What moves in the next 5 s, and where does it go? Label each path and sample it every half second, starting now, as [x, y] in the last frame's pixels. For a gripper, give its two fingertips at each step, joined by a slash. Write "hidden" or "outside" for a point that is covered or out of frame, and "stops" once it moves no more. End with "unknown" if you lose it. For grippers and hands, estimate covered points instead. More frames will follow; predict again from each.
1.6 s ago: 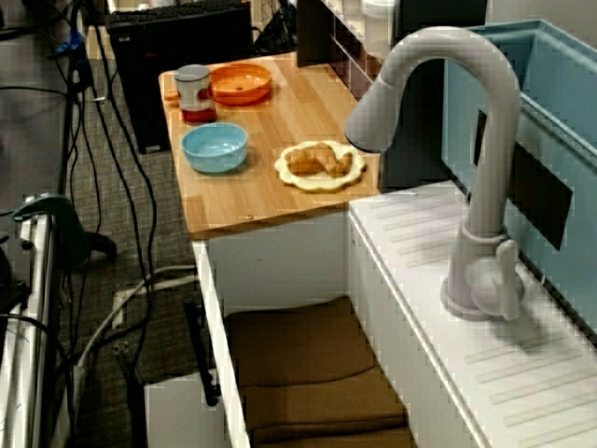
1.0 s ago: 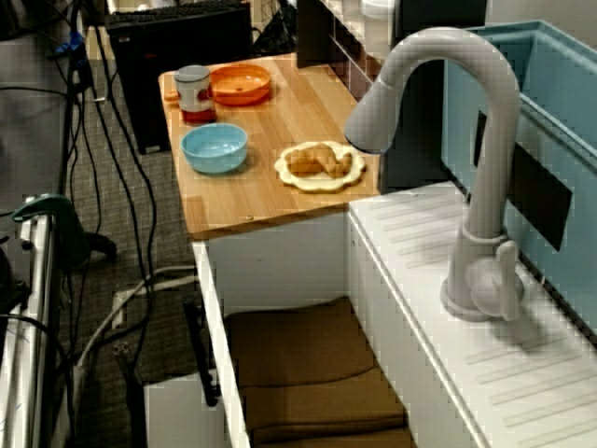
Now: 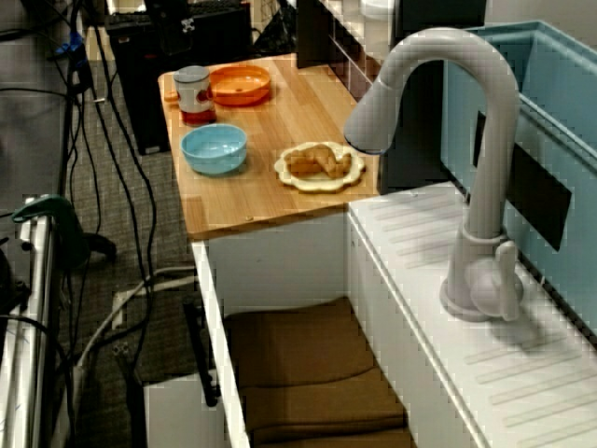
black robot gripper: [178, 52]/[164, 34] [186, 63]/[177, 50] [194, 75]/[189, 67] [194, 75]/[189, 67] [197, 78]/[192, 71] [218, 104]/[213, 98] [226, 130]/[221, 123] [225, 135]/[221, 128] [221, 136]/[217, 129] [215, 142]/[212, 135] [228, 155]/[219, 145]

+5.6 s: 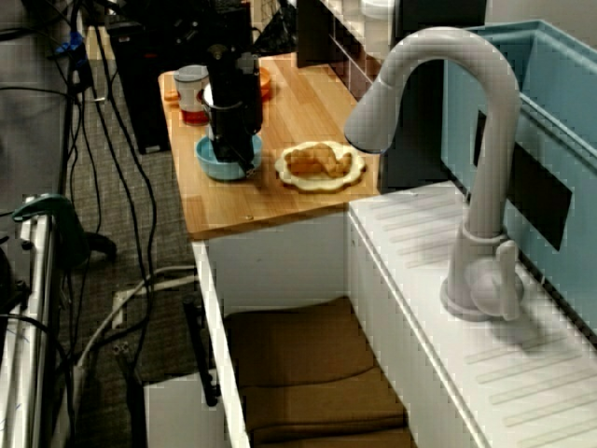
blue bowl: [229, 155] [229, 162] [229, 170] [229, 173] [229, 173] [229, 173] [229, 173] [229, 173] [229, 173] [236, 168] [249, 149]
black robot gripper: [249, 173]/[231, 160] [240, 166]/[227, 156] [230, 160]/[222, 153] [219, 137]/[208, 127] [206, 103]/[187, 86] [211, 119]/[190, 100] [217, 135]/[194, 113] [222, 152]/[197, 128] [226, 171]/[200, 145] [231, 172]/[216, 151] [239, 147]/[231, 134]

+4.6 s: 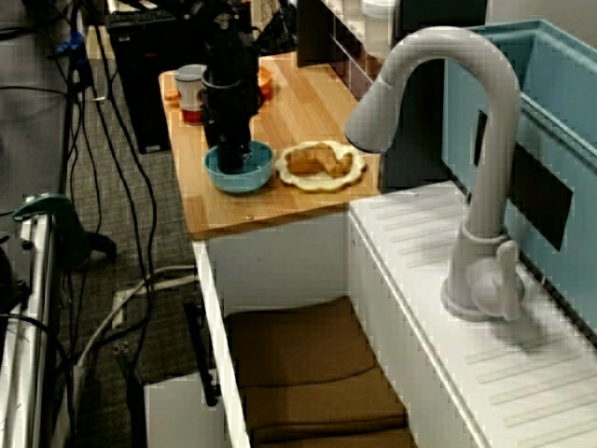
blue bowl: [239, 166] [251, 145] [259, 115] [264, 105] [259, 120] [257, 127] stops
black robot gripper: [232, 171]/[221, 151] [240, 141]/[234, 130] [247, 110]/[242, 102] [251, 101]/[246, 92] [246, 115]/[241, 106] [251, 122]/[232, 109] [254, 120]/[231, 102] [249, 110]/[225, 91] [240, 95]/[215, 78] [229, 79]/[205, 63] [205, 96]/[181, 77]

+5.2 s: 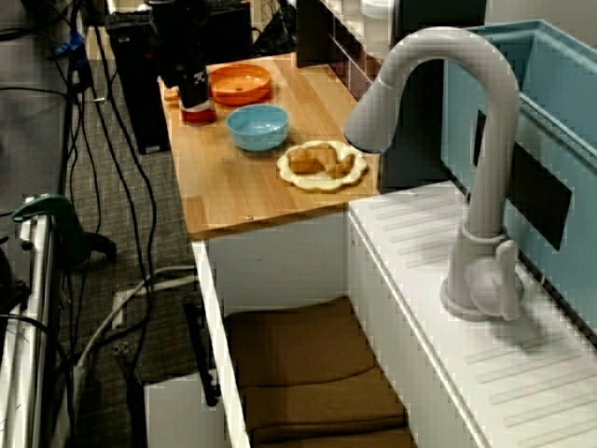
red and white can: [195, 94] [195, 94] [195, 94] [195, 94] [195, 94] [195, 94] [196, 94] [198, 93] [202, 92] [210, 91] [221, 87]
black robot gripper: [194, 105]/[171, 85] [180, 108]/[158, 86] [177, 109]/[155, 88] [174, 109]/[152, 88] [171, 103]/[150, 82] [169, 101]/[148, 80] [168, 99]/[148, 78] [169, 95]/[148, 75] [175, 95]/[153, 75] [187, 100]/[165, 80] [201, 96]/[178, 77]

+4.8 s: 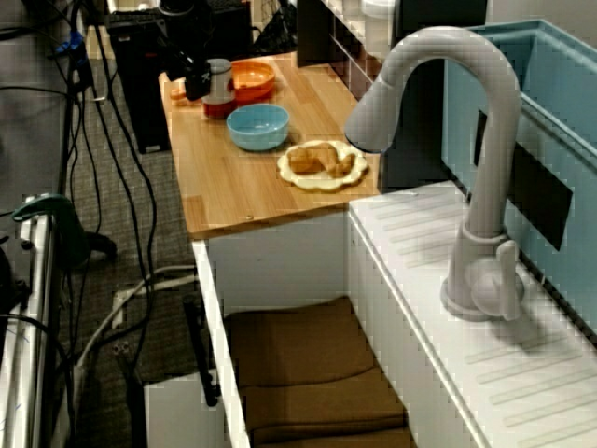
black robot gripper: [198, 98]/[174, 78] [206, 95]/[182, 77] [209, 105]/[185, 85] [213, 114]/[188, 94] [230, 121]/[204, 100] [250, 128]/[223, 107] [270, 135]/[243, 113] [299, 144]/[272, 122] [308, 145]/[284, 125] [302, 142]/[284, 123] [297, 149]/[283, 129]

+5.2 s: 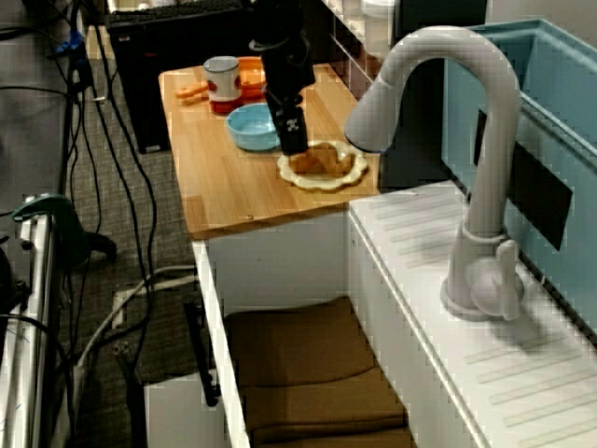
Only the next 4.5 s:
toy chicken wing: [321, 160] [321, 160] [321, 160] [321, 160] [320, 159] [317, 157] [314, 156] [305, 130] [293, 113] [274, 102]
black robot gripper: [295, 153]/[282, 132] [294, 168]/[283, 145] [296, 173]/[284, 150] [298, 175]/[286, 152] [298, 175]/[286, 153] [295, 173]/[283, 153] [292, 170]/[280, 153] [282, 145]/[270, 131] [269, 129]/[257, 116] [249, 119]/[239, 105]

